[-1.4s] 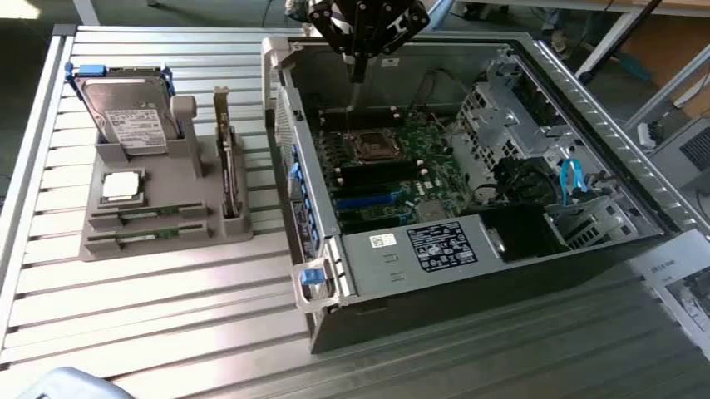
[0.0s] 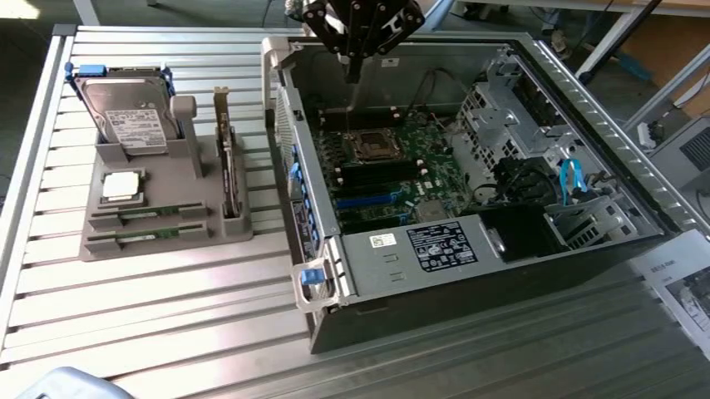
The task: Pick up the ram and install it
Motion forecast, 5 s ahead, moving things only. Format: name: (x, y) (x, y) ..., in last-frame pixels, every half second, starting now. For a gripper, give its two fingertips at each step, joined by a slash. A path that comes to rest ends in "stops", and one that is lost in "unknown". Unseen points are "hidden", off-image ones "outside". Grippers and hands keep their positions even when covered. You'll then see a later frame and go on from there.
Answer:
gripper: (351, 79)/(351, 79) (346, 80)/(346, 80) (341, 80)/(340, 80) (335, 80)/(335, 80) (330, 80)/(330, 80) (324, 80)/(324, 80) (318, 80)/(318, 80) (313, 81)/(313, 81) (309, 81)/(309, 81) (304, 81)/(304, 81) (299, 81)/(298, 81)

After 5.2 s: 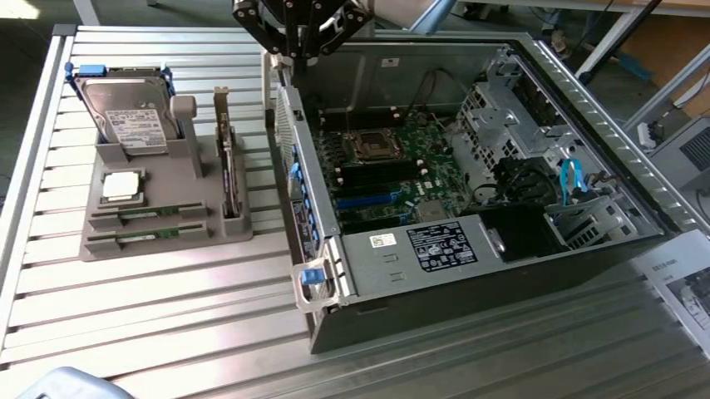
gripper: (297, 81)/(297, 81) (293, 82)/(293, 82) (288, 82)/(288, 82) (283, 82)/(282, 82) (276, 82)/(276, 82) (268, 83)/(268, 83) (260, 83)/(260, 83) (248, 83)/(248, 83) (238, 84)/(238, 84) (227, 84)/(227, 84) (217, 85)/(216, 85)

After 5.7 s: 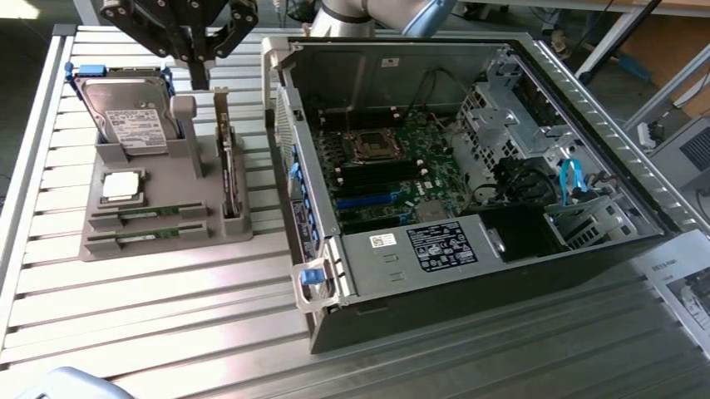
gripper: (202, 86)/(202, 86) (191, 87)/(191, 87) (180, 88)/(180, 88) (169, 89)/(169, 89) (158, 90)/(158, 90) (148, 91)/(147, 91) (138, 92)/(138, 92) (127, 93)/(127, 93) (121, 93)/(121, 93) stops

